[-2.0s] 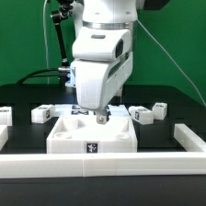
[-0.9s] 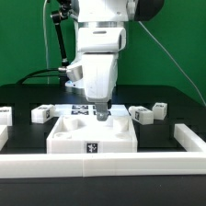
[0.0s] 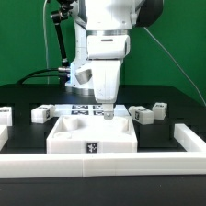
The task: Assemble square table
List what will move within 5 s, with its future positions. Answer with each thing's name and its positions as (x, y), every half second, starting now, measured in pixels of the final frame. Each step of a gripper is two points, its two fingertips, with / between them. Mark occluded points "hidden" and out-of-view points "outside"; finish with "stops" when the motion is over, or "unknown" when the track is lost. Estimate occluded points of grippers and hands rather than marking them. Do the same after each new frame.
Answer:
white square tabletop: (92, 135) (92, 135) (92, 135) (91, 134) (88, 135) (101, 137) (105, 138) (117, 140) (131, 141) (145, 143) (145, 143)
gripper: (109, 118)/(110, 109) (105, 124)/(107, 115) (100, 128)/(104, 120) (101, 124)/(102, 123) (101, 124)/(102, 123) (105, 126)/(105, 125) (109, 127)/(109, 126) (123, 131)/(122, 130) (136, 132)/(135, 131) (140, 133)/(139, 130) (142, 133)/(138, 122)

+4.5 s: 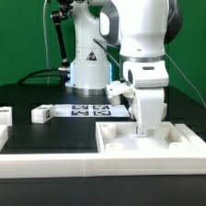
gripper: (140, 133)/(139, 130) (142, 133)/(138, 122) (144, 115)/(144, 106) (145, 108)/(146, 101) (144, 102)/(159, 98) (142, 102)/(166, 98) (141, 101)/(169, 99) (143, 101)/(171, 99) (147, 101)/(174, 100) (140, 100)/(167, 101) (142, 98)/(169, 99)

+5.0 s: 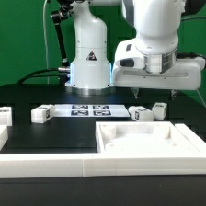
white table leg: (160, 111) (160, 111) (160, 111) (160, 111) (160, 111) (160, 111) (161, 111) (162, 112) (163, 104) (164, 96) (165, 89)
gripper: (142, 98)/(169, 99) (144, 100)/(170, 101) (149, 102)/(175, 103) (149, 104)/(175, 105) (153, 106)/(179, 107) (151, 107)/(176, 108) (150, 109)/(174, 110) (157, 110)/(168, 110) (158, 105)/(170, 105) (158, 92)/(170, 91) (156, 88)/(169, 86)

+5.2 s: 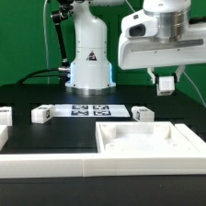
white table leg: (165, 86) (165, 89) (159, 86) (153, 85) (154, 90) (156, 99) (163, 107) (178, 106) (176, 109) (177, 114) (180, 119)
gripper: (159, 83)/(172, 82) (157, 84)/(171, 82) (157, 82)/(170, 80) (145, 73)/(160, 72) (142, 76)/(157, 75) (141, 92)/(157, 91) (152, 98)/(168, 96) (168, 96)/(184, 94) (162, 99)/(179, 97) (165, 101)/(182, 99) (174, 108)/(191, 106)

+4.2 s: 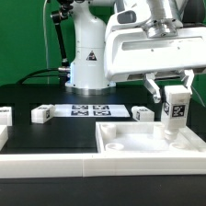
white table leg: (175, 111) (179, 116) (182, 121) (185, 125) stops
gripper: (165, 100)/(182, 98) (171, 105)/(188, 103) (174, 109)/(191, 107) (175, 115)/(191, 113) (176, 116)/(191, 115) (175, 117)/(192, 115) (166, 120)/(200, 115) (162, 111)/(198, 106) (162, 115)/(197, 109) (163, 115)/(198, 106) (163, 116)/(200, 106)

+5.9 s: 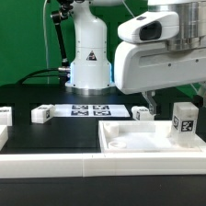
gripper: (160, 113)/(195, 107) (161, 116)/(196, 109) (165, 117)/(200, 111) (176, 116)/(192, 113) (176, 115)/(193, 113) (175, 113)/(192, 113) (179, 113)/(193, 115) (168, 110)/(203, 115) (165, 113)/(204, 112) (169, 116)/(204, 110) (171, 117)/(197, 107)

